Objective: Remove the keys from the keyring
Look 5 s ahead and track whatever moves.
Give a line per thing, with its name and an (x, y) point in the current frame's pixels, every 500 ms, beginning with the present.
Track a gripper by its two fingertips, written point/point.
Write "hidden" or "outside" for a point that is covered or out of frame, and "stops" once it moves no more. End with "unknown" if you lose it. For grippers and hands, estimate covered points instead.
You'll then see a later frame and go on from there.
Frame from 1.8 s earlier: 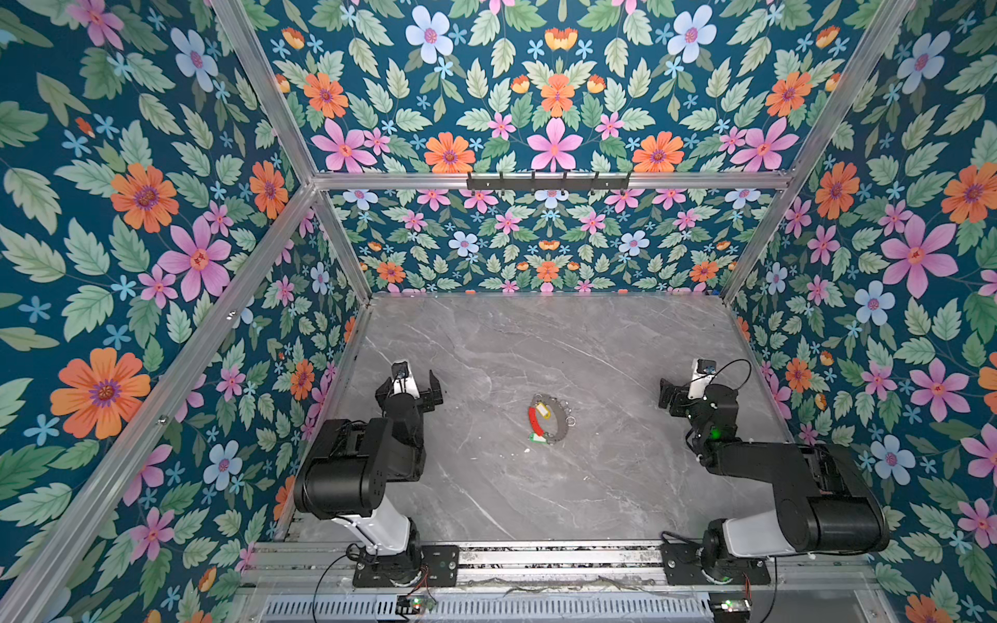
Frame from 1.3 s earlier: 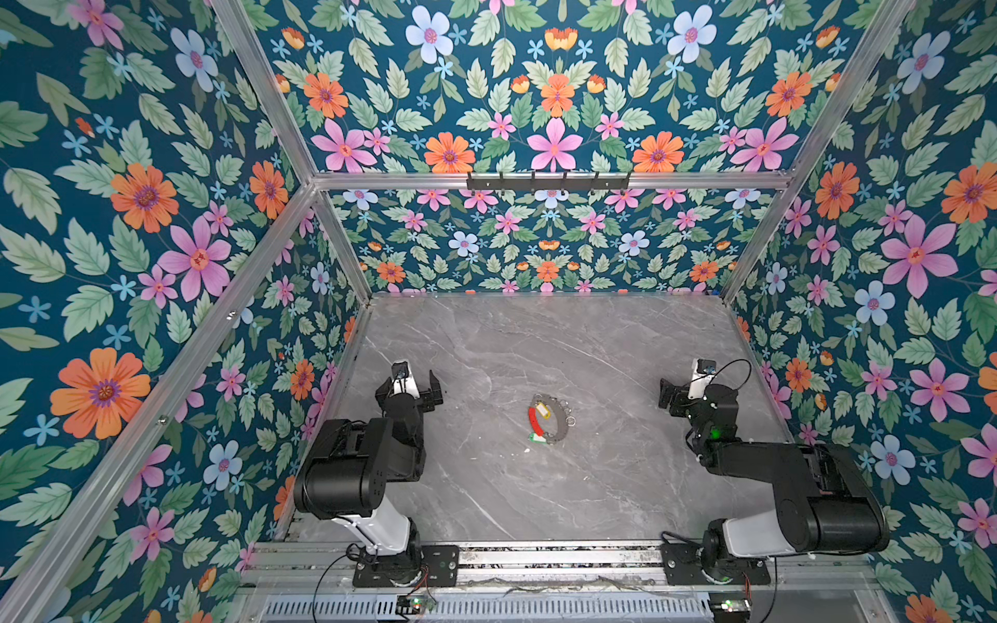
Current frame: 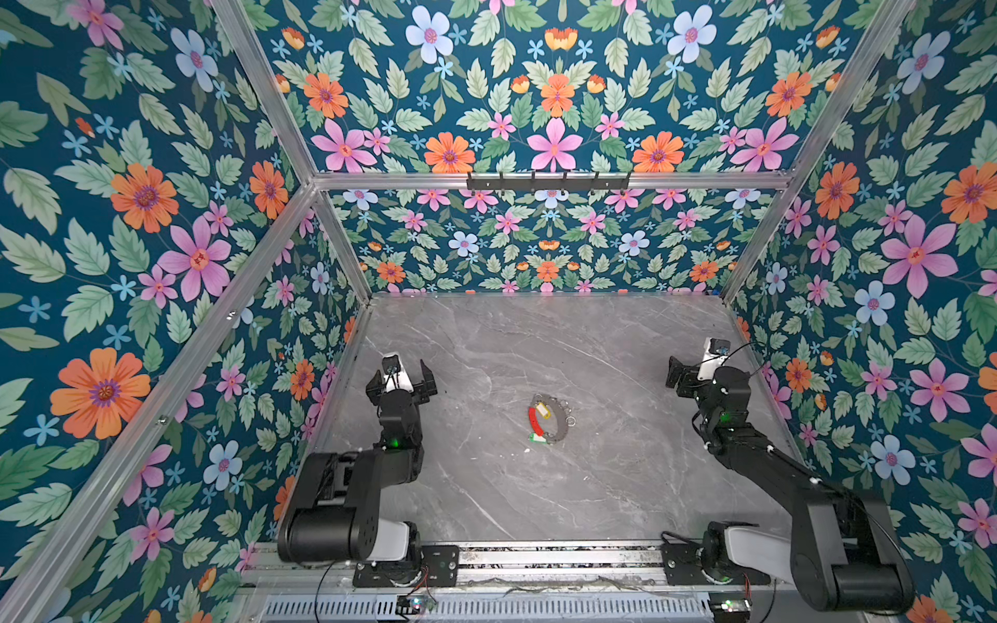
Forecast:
large metal keyring with red grip and keys: (547, 419) (547, 419) (547, 419) (547, 419) (547, 419) (547, 419) (549, 418) (556, 407) (567, 387) stops
robot's left gripper: (379, 371)/(418, 362) (360, 388)/(384, 357) (428, 384)/(445, 367) (451, 400)/(472, 386) (451, 403)/(473, 388) (452, 402)/(474, 388) (454, 399)/(475, 385) (461, 391)/(483, 379) (485, 380)/(502, 373) (525, 374)/(535, 370) (535, 372)/(543, 370)
robot's right gripper: (672, 359)/(710, 364) (682, 365)/(713, 389) (559, 406)/(587, 401) (532, 427)/(551, 418) (531, 431)/(543, 425) (532, 426)/(543, 420) (535, 424)/(542, 420) (545, 413)/(550, 411) (553, 391)/(557, 389) (550, 403)/(554, 400) (549, 399)/(553, 396)

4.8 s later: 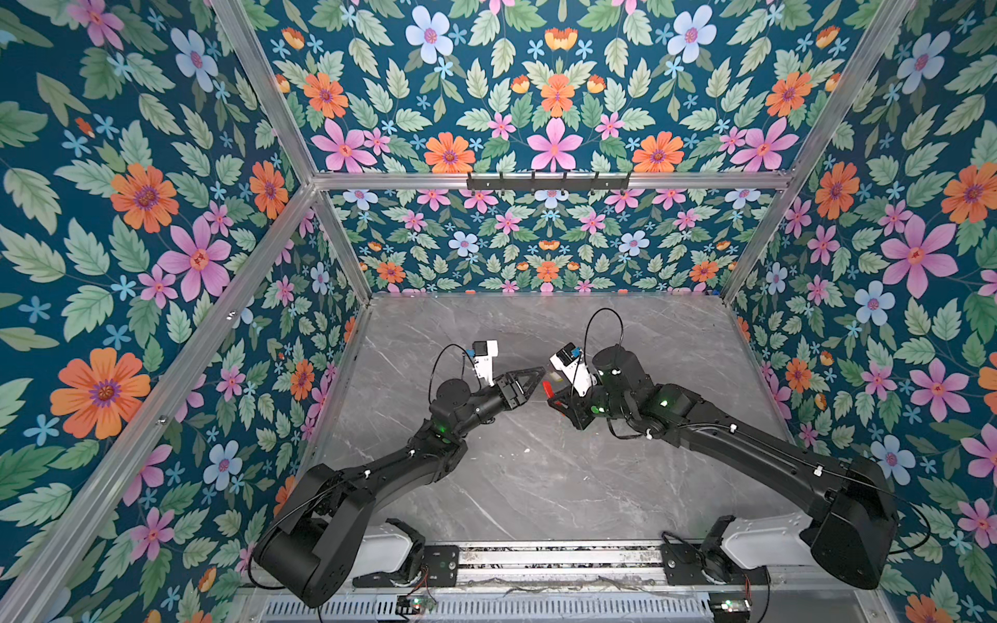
large metal keyring with red grip and keys: (561, 388) (558, 385) (556, 383) (550, 373) (542, 365) (539, 364) (539, 364) (539, 364) (539, 365) (535, 368) (554, 387)
robot's left gripper: (534, 372)/(542, 369) (537, 373)/(544, 372) (542, 372)/(542, 372) (529, 364)/(530, 364) (519, 359)/(519, 359) (515, 360)/(516, 360) (515, 361)/(516, 361) (516, 362)/(516, 362) (515, 362)/(515, 362) (512, 364)/(512, 363) (511, 378)/(515, 373)
robot's right gripper: (550, 401)/(554, 398) (547, 397)/(551, 393) (543, 395)/(548, 390) (566, 379)/(585, 366) (579, 398)/(593, 382) (568, 393)/(578, 379) (564, 392)/(570, 384) (563, 392)/(566, 387) stops

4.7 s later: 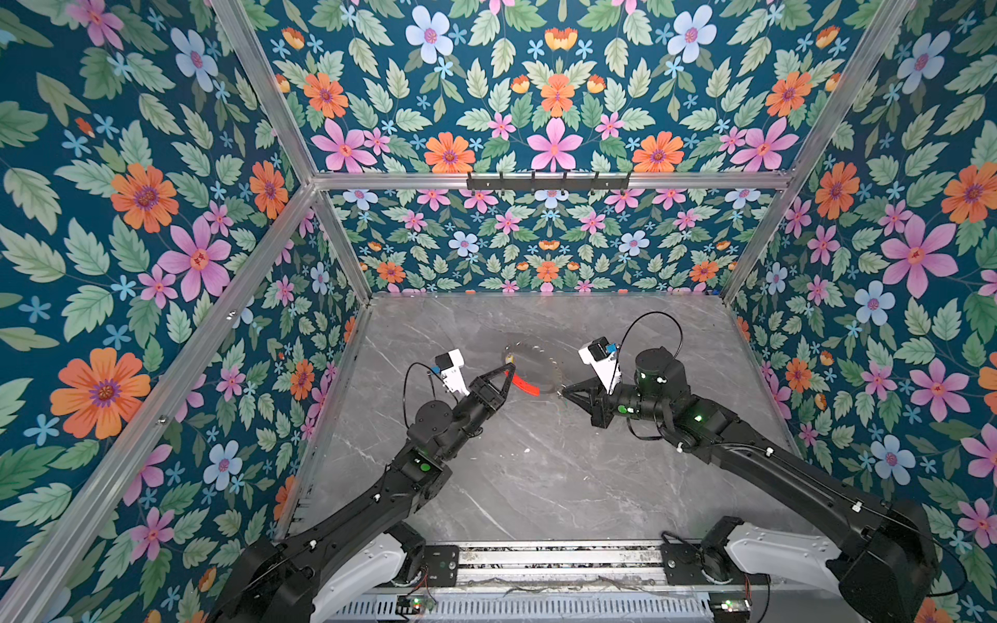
large metal keyring with red grip and keys: (533, 369) (568, 399) (592, 421) (569, 418) (545, 415) (554, 425) (569, 428) (566, 422) (563, 414) (563, 410) (565, 419)
robot's left gripper: (512, 367)/(513, 366) (509, 384)/(515, 378) (507, 394)/(519, 387) (535, 379)/(543, 383) (554, 390)/(557, 397) (557, 394)/(558, 396) (556, 396)/(556, 396) (551, 386)/(551, 386) (558, 380)/(558, 380) (560, 378)/(561, 379) (561, 392)/(561, 392)

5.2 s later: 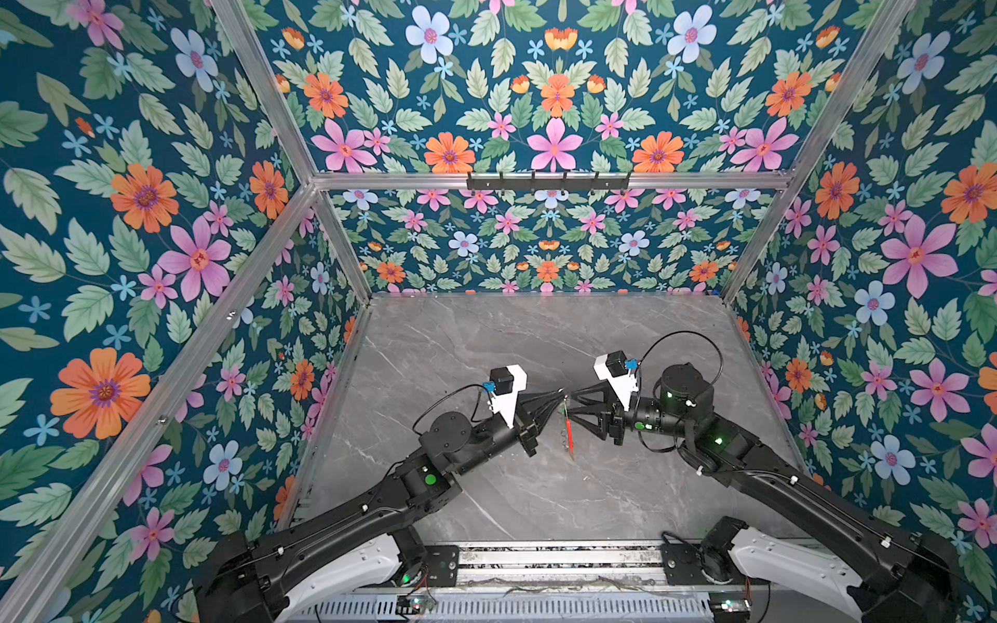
large metal keyring with red grip and keys: (567, 424) (561, 425) (565, 427) (564, 431) (559, 436) (561, 438) (562, 439) (564, 442) (564, 444) (564, 441) (561, 434)
robot's left gripper: (563, 394)/(563, 394) (565, 396)/(565, 396) (563, 397)/(563, 397) (559, 405)/(559, 405) (558, 411)/(558, 411) (559, 414)/(559, 414) (560, 415)/(560, 415) (564, 420)/(564, 420) (563, 423)/(563, 423) (561, 418)/(561, 418) (557, 406)/(558, 406)

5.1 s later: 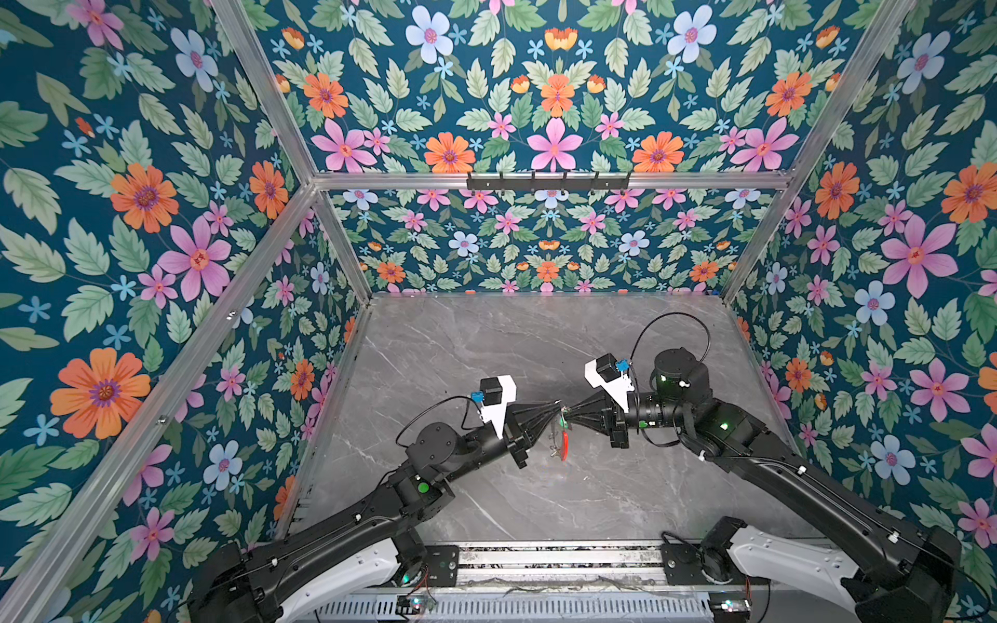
robot's right gripper: (566, 416)/(566, 415) (585, 412)/(593, 389) (574, 401)/(574, 386) (569, 407)/(569, 398) (568, 406)/(568, 402) stops

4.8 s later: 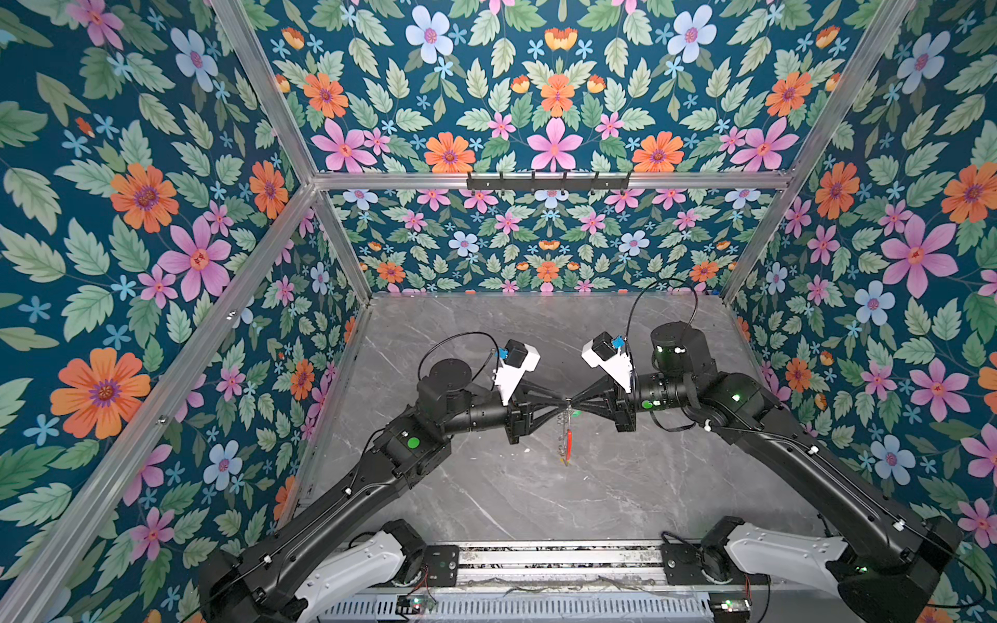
robot's right gripper: (572, 404)/(572, 403) (571, 406)/(571, 406) (567, 404)/(568, 403) (565, 403)/(565, 403) (567, 407)/(572, 391) (569, 423)/(574, 400) (562, 416)/(564, 402) (562, 410)/(562, 409) (563, 415)/(563, 414) (572, 427)/(576, 403) (572, 402)/(571, 382)

